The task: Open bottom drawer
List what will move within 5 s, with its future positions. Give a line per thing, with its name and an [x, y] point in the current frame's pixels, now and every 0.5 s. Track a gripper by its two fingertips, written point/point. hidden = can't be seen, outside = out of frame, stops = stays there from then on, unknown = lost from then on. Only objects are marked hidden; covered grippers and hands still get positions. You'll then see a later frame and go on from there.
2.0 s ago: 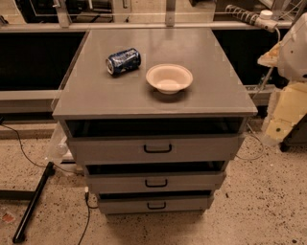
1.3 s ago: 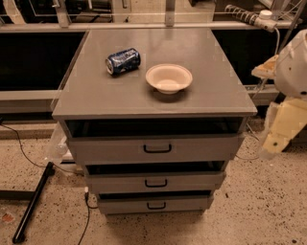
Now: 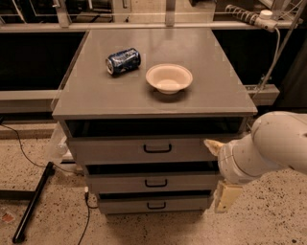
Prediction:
robot gripper: [204, 141]/[219, 212] [203, 143]/[217, 212] [206, 154]/[216, 218] [210, 164]/[216, 222] [213, 167]/[215, 221] [213, 173]/[212, 225] [207, 186]/[207, 238] [201, 198]/[202, 243] [197, 200]/[198, 243] [195, 198]/[196, 241] [193, 195]/[193, 239]

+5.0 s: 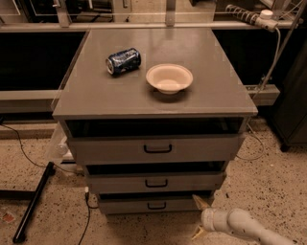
robot gripper: [193, 195]/[193, 239] [197, 191]/[194, 229] [197, 191]/[194, 227] [193, 191]/[193, 229] [192, 191]/[191, 230] [191, 191]/[188, 221] [189, 193]/[187, 212] [188, 197]/[187, 209] [188, 198]/[187, 209] [188, 199]/[187, 210] [190, 201]/[189, 217]

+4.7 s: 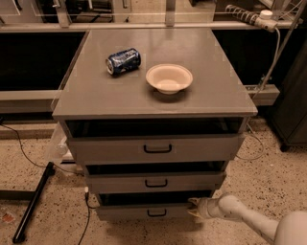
robot gripper: [188, 200]/[187, 211] [191, 202]/[190, 220] [199, 217]/[198, 230] [209, 238]/[209, 241] [211, 243]/[211, 243] [209, 232]/[209, 243] [209, 221]/[209, 243] [206, 212]/[208, 243] [195, 204]/[202, 243] [192, 200]/[198, 237] [189, 196]/[193, 230]

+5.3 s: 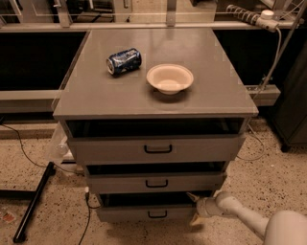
gray drawer with black handle: [156, 207] [157, 208] [157, 213] [157, 215] [157, 216] [157, 216] [157, 217] stops
robot gripper: [187, 193]/[190, 225] [188, 201]/[189, 220] [191, 213]/[192, 225] [192, 218]/[193, 231] [193, 219]/[194, 232] [193, 219]/[194, 232] [194, 220]/[195, 234] [195, 223]/[196, 237] stops

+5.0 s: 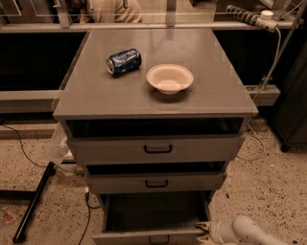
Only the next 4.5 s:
robot gripper: [196, 225]/[197, 238] [196, 225]/[197, 238] [197, 225]/[198, 240] [198, 228]/[199, 242] [198, 233]/[199, 243] [198, 234]/[199, 243] [199, 236]/[201, 243] [200, 235]/[201, 243] stops

